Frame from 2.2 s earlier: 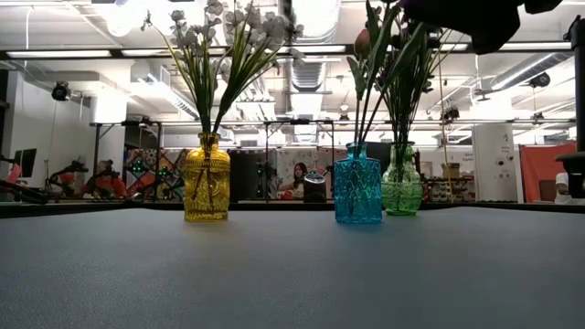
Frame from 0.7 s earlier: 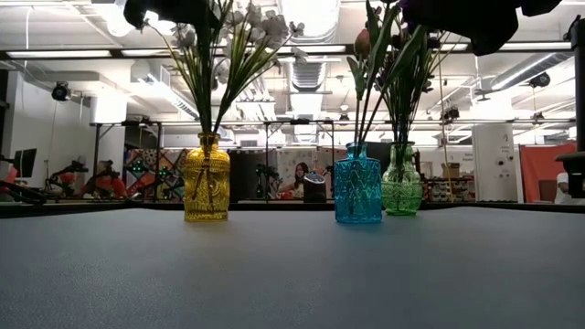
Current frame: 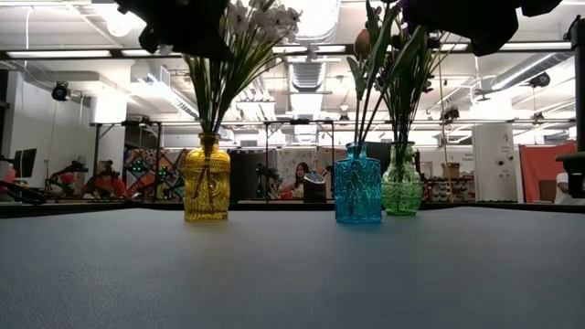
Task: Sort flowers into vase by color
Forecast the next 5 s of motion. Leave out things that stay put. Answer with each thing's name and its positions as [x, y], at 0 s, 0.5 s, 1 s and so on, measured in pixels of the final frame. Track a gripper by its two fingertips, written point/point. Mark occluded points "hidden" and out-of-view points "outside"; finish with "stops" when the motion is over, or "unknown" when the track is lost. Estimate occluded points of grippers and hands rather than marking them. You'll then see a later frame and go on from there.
robot's left gripper: [230, 56]/[230, 56] [234, 80]/[235, 80] [230, 76]/[236, 75] [224, 66]/[241, 66] [213, 50]/[223, 47] [195, 11]/[202, 4] outside outside outside [30, 53]/[30, 53] [71, 70]/[71, 70]
robot's right gripper: outside/[405, 16] outside/[405, 16] outside/[405, 16] outside/[405, 16] outside/[404, 16] outside/[404, 16] outside outside/[482, 1] outside outside outside/[470, 9]

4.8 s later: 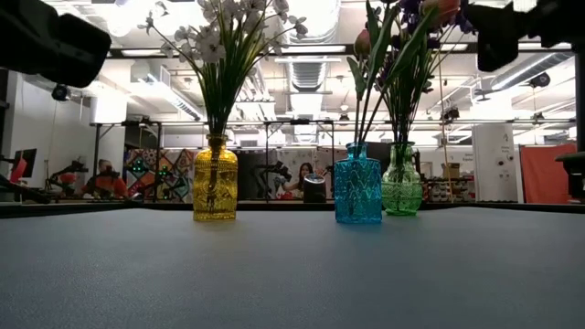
robot's left gripper: [48, 61]/[48, 61] [88, 85]/[88, 85] [86, 93]/[86, 93] [113, 96]/[113, 96] [130, 109]/[130, 109] stops
robot's right gripper: outside/[463, 4] outside/[473, 0] [480, 29]/[458, 50] [473, 42]/[454, 60] [451, 81]/[448, 94] stops

